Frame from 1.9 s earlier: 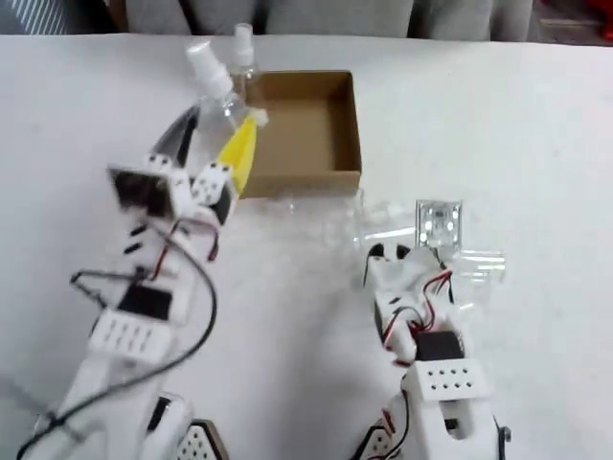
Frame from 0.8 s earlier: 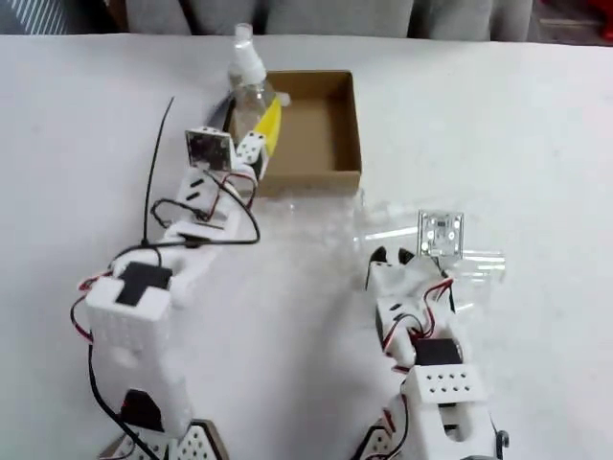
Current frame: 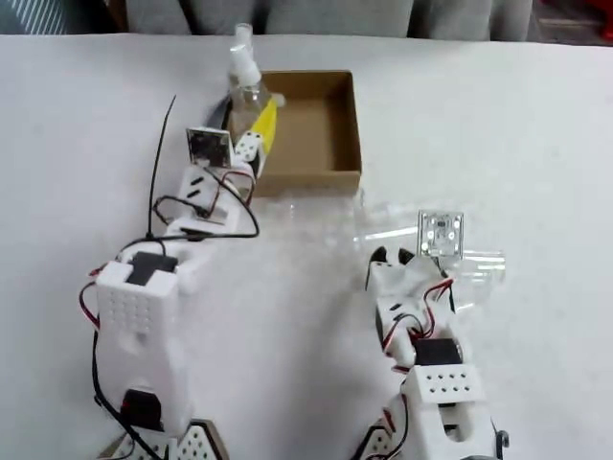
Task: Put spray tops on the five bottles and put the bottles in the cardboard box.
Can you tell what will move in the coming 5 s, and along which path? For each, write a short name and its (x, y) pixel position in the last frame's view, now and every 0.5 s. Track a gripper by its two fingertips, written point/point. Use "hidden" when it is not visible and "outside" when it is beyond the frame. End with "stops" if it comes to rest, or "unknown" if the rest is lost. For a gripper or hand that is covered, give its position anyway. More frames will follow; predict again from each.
clear bottle with white spray top: (249, 99) (246, 101) (246, 104) (243, 106) (239, 109) stops
left gripper: (231, 93)/(275, 97) (228, 97)/(271, 100) (228, 101)/(270, 104) (226, 102)/(268, 105) (221, 104)/(264, 106) (216, 106)/(260, 107) (214, 107)/(259, 107) (214, 107)/(259, 107) (217, 101)/(262, 102) (220, 101)/(264, 104) (220, 104)/(273, 113)

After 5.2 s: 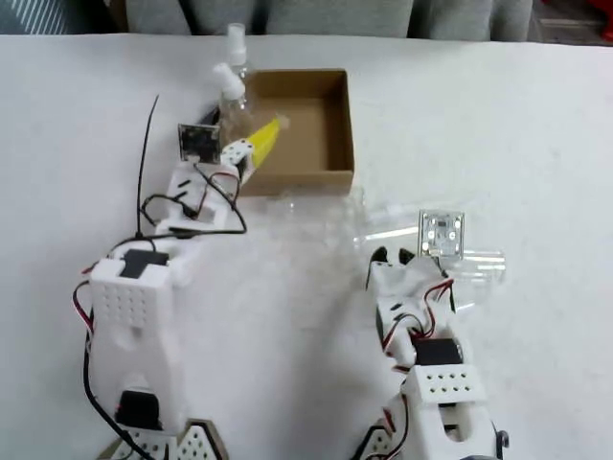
left gripper: (218, 105)/(279, 118) (218, 112)/(282, 126) (212, 124)/(281, 142) (183, 162)/(264, 184) (144, 199)/(185, 211) (165, 226)/(179, 228) (184, 250)/(199, 250) (166, 279)/(181, 279) (157, 286)/(171, 286) stops
right gripper: (382, 247)/(401, 248) (383, 247)/(402, 248) (384, 248)/(402, 249) (384, 250)/(402, 252) (384, 252)/(402, 253) (383, 255)/(401, 255) (394, 271)/(409, 266) (420, 295)/(428, 277) (431, 290)/(430, 254) (441, 282)/(436, 243) (457, 272)/(460, 248)

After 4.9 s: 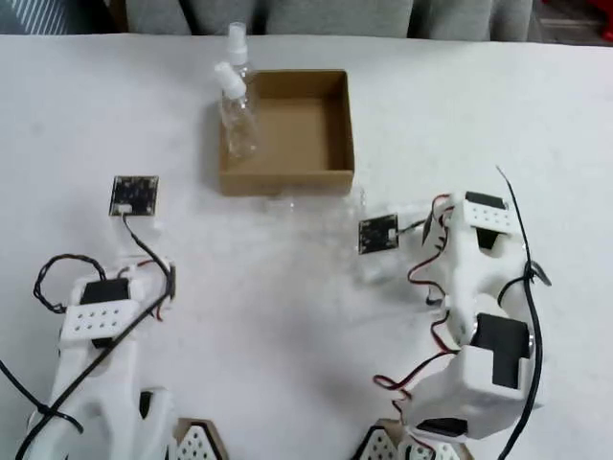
clear bottle without top: hidden hidden hidden (391, 248) (343, 254) (305, 258) (283, 263) (287, 266) (294, 269) (298, 269) (286, 275)
left gripper: (157, 285)/(171, 285) (157, 285)/(171, 285) (157, 285)/(171, 285) (157, 285)/(172, 285) (160, 284)/(174, 284) (186, 274)/(209, 277) (247, 251)/(293, 261) (257, 236)/(301, 251) (262, 234)/(302, 246) (265, 239)/(307, 248) (260, 255)/(304, 263)
right gripper: (450, 280)/(448, 247) (484, 242)/(506, 252) (438, 226)/(469, 235) (377, 217)/(414, 216) (338, 219)/(374, 214) (333, 224)/(366, 220) (381, 233)/(406, 237) (381, 229)/(405, 233) stops

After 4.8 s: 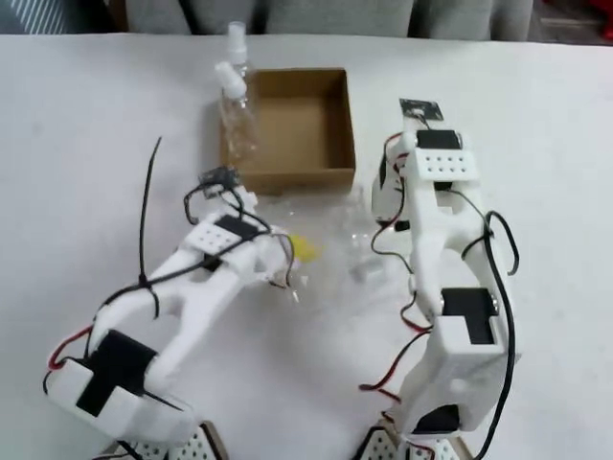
clear bottle without top: (298, 268) (267, 286) (215, 291) (210, 296) (210, 301) (210, 304) (209, 307) (217, 300) (229, 289) (231, 288) (232, 286)
left gripper: (265, 245)/(317, 255) (251, 268)/(285, 276) (204, 278)/(247, 288) (197, 269)/(247, 280) (197, 266)/(247, 277) (198, 265)/(246, 274) (199, 264)/(244, 272) (200, 265)/(246, 273) (200, 266)/(246, 272) (193, 281)/(237, 285) (190, 304)/(229, 311)

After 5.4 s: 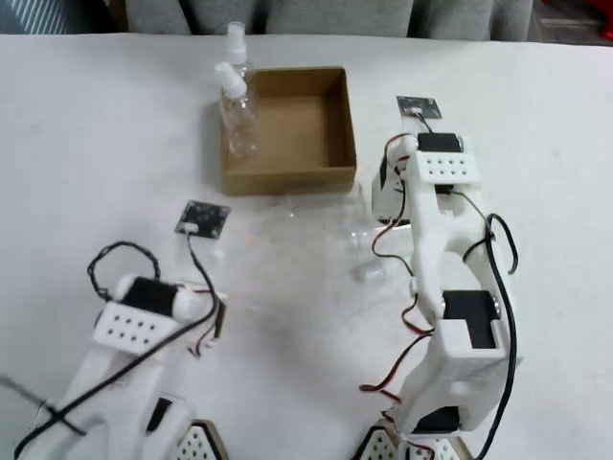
clear bottle without top: (232, 286) (230, 282) (234, 270) (245, 266) (247, 268) (250, 270) (257, 275) (238, 287) (231, 291) (226, 298) (217, 313)
left gripper: (199, 314)/(216, 320) (203, 295)/(216, 299) (213, 251)/(226, 255) (215, 230)/(231, 235) (239, 228)/(289, 240) (239, 242)/(291, 252) (239, 248)/(280, 256) (226, 264)/(267, 273) (215, 273)/(268, 275) (208, 273)/(262, 271) (204, 264)/(240, 264)

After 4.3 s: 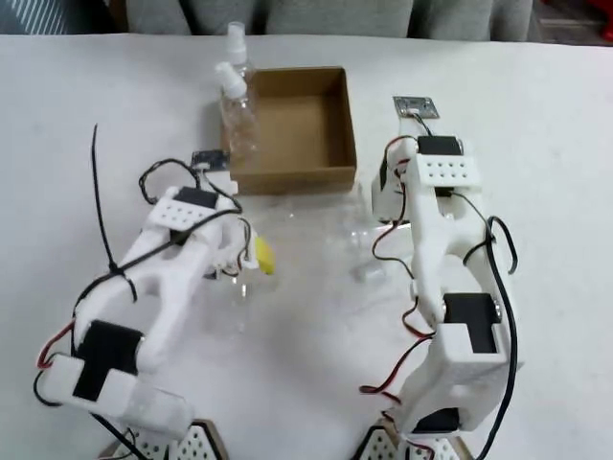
clear bottle without top: (230, 292) (221, 307) (211, 322) (206, 331) (205, 331) (204, 331) (206, 327) (206, 326) (205, 326) (208, 326) (210, 306)
left gripper: (210, 277)/(270, 274) (206, 268)/(249, 267) (202, 259)/(227, 259) (197, 262)/(225, 265) (194, 282)/(239, 286) (192, 297)/(239, 302) (191, 302)/(240, 307) (191, 303)/(241, 307) (192, 303)/(246, 306) (191, 307)/(242, 311) (201, 285)/(242, 289)

